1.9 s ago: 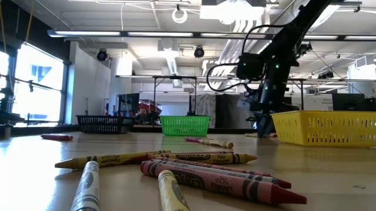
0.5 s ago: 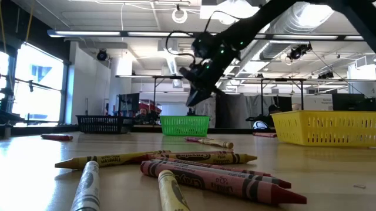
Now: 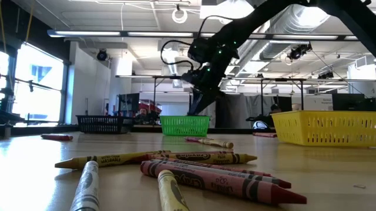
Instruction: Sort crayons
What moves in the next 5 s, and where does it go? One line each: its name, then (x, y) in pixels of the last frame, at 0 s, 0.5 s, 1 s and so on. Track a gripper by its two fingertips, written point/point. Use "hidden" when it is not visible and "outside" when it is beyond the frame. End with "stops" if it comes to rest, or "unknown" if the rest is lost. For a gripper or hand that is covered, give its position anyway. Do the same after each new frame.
red crayon: (264, 135) (264, 135) (264, 135) (264, 135) (264, 135) (261, 118) (294, 84) (327, 94) hidden hidden hidden
robot's left gripper: outside outside outside outside outside outside (132, 0)/outside outside outside outside outside
robot's right gripper: (194, 112)/(196, 113) (232, 108)/(236, 108) (263, 128)/(267, 128) (266, 134)/(271, 134) (267, 141)/(272, 141) (264, 131)/(265, 131) (286, 68)/(286, 68) (331, 92)/(332, 92) (320, 113)/(323, 114) (263, 66)/(271, 72) (230, 105)/(238, 108)

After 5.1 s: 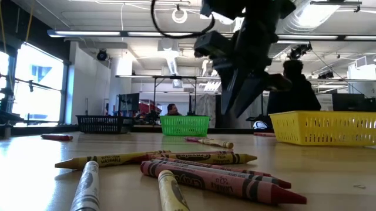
yellow crayon: (216, 143) (216, 143) (219, 143) (215, 134) (193, 99) (196, 108) hidden hidden hidden hidden hidden
red crayon: (199, 139) (199, 139) (199, 139) (204, 139) (211, 138) (215, 137) (217, 137) (219, 137) (219, 137) (219, 137) (225, 134)
robot's right gripper: (228, 114)/(236, 117) (224, 133)/(233, 136) (230, 151)/(237, 152) (233, 130)/(234, 130) (190, 97)/(191, 98) (201, 111)/(202, 112) (200, 112)/(205, 114) (221, 113)/(226, 115) (225, 123)/(229, 123) (226, 134)/(231, 134) (234, 141)/(235, 141)

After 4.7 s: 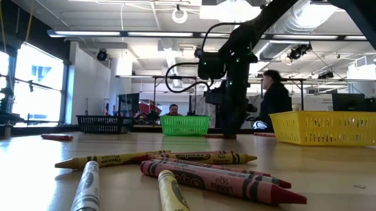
red crayon: (219, 137) (229, 133) (251, 100) (294, 90) hidden hidden hidden hidden hidden hidden hidden
robot's right gripper: (228, 138)/(232, 139) (240, 140)/(241, 140) (244, 96)/(244, 96) (321, 72)/(322, 72) (331, 107)/(332, 107) (327, 101)/(330, 100) (340, 83)/(341, 85) (337, 83)/(336, 84) (338, 83)/(336, 84) (339, 83)/(337, 84) (339, 72)/(337, 75)

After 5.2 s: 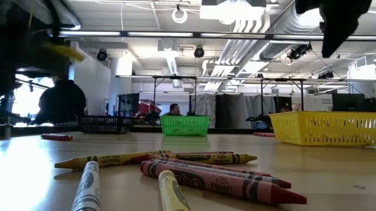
red crayon: hidden (131, 95) (234, 46) (270, 50) hidden hidden hidden hidden hidden hidden hidden
robot's left gripper: outside (164, 91)/(164, 91) (229, 33)/(229, 33) (284, 45)/(284, 45) (303, 71)/(305, 69) (314, 53)/(321, 45) (179, 46)/(181, 38) outside outside outside outside
robot's right gripper: (326, 52)/(326, 57) (322, 21)/(322, 30) (313, 0)/(312, 12) outside/(303, 7) (305, 0)/(305, 11) (312, 2)/(310, 13) (321, 14)/(319, 23) (321, 21)/(319, 28) (318, 21)/(316, 29) stops

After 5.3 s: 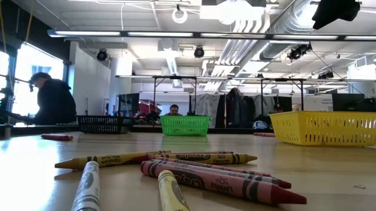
yellow crayon: hidden hidden (128, 58) (153, 76) (178, 95) hidden hidden hidden hidden hidden hidden
robot's left gripper: outside outside (147, 43)/(147, 43) (173, 82)/(173, 82) (186, 93)/(186, 93) (189, 91)/(192, 90) (178, 95)/(180, 90) (11, 81)/(6, 69) outside stops
robot's right gripper: (317, 21)/(316, 28) (313, 24)/(313, 31) (298, 36)/(301, 41) (287, 43)/(292, 48) (286, 46)/(291, 50) (286, 46)/(291, 50) (287, 47)/(292, 50) (289, 47)/(293, 50) (290, 47)/(293, 50) stops

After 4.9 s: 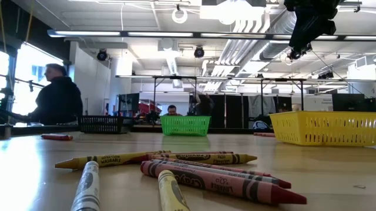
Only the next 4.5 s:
yellow crayon: hidden hidden hidden hidden hidden hidden (69, 144) (82, 143) (98, 141) (114, 140)
yellow crayon: hidden hidden hidden hidden (11, 152) (60, 148) (110, 144) (139, 142) (162, 141) (186, 140)
robot's left gripper: outside outside outside (73, 61)/(73, 61) (171, 75)/(171, 75) (182, 103)/(183, 103) (188, 88)/(191, 81) (100, 83)/(95, 76) (119, 124)/(112, 123) (126, 141)/(119, 142)
robot's right gripper: (292, 47)/(295, 51) (292, 47)/(295, 51) (292, 47)/(295, 51) (290, 46)/(293, 50) (281, 42)/(285, 47) (278, 48)/(282, 52) (277, 56)/(281, 59) (275, 65)/(279, 67) (275, 67)/(278, 69) (272, 66)/(276, 68)

